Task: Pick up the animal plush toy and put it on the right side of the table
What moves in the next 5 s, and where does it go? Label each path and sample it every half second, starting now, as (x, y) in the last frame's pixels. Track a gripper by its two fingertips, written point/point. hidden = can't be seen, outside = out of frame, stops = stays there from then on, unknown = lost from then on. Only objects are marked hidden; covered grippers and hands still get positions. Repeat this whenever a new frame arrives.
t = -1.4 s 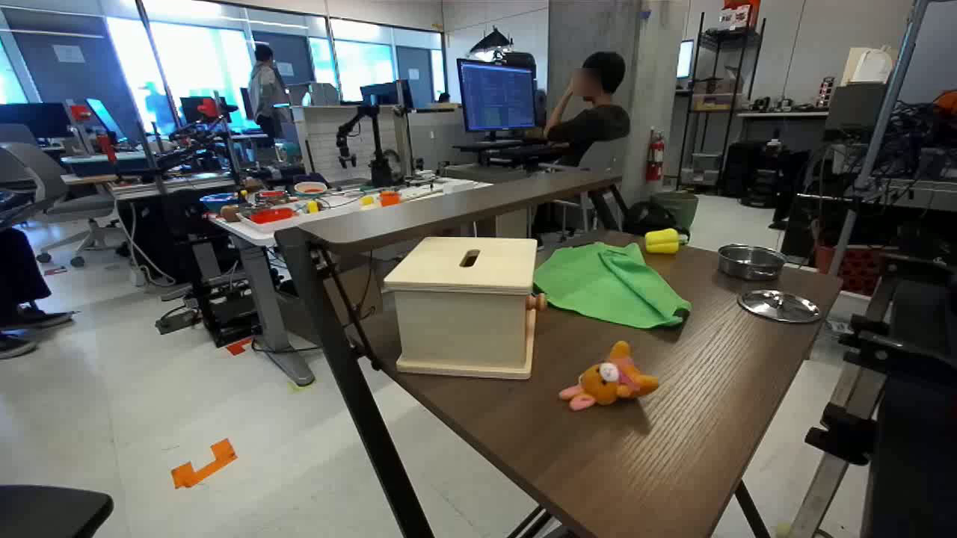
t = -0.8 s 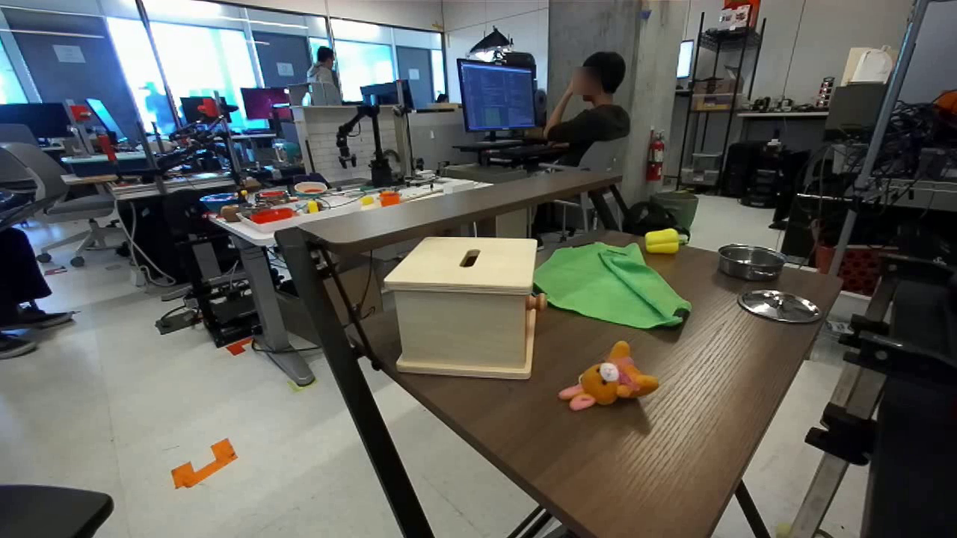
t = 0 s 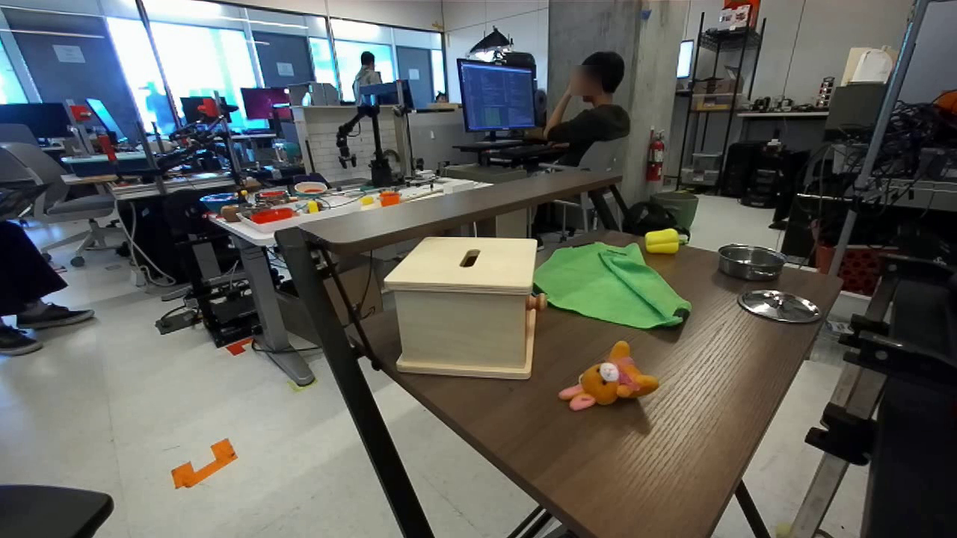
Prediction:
orange plush toy: (610, 380) (610, 380) (610, 380) (610, 380) (610, 380) (610, 380) (610, 380) (608, 379) (603, 377) (597, 376) (619, 352)
robot gripper: outside outside outside (793, 127)/(799, 120) (697, 217)/(713, 209) (692, 246)/(706, 233) (685, 288)/(691, 266) (669, 341)/(664, 311) (640, 378)/(634, 347) (624, 388)/(618, 366) (644, 361)/(640, 347)

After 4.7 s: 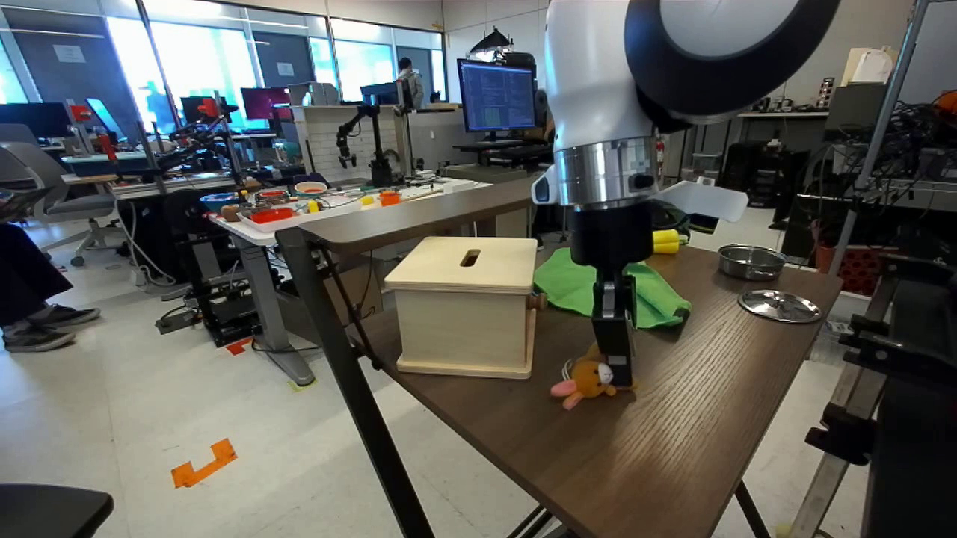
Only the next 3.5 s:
orange plush toy: (595, 375) (633, 338) (698, 284) (728, 241) (718, 235) (708, 245) (704, 256) (701, 263)
robot gripper: (622, 386)/(616, 369) (658, 347)/(654, 334) (723, 293)/(719, 284) (750, 248)/(746, 242) (740, 243)/(735, 238) (731, 252)/(725, 248) (722, 256)/(722, 251) (707, 247)/(722, 241)

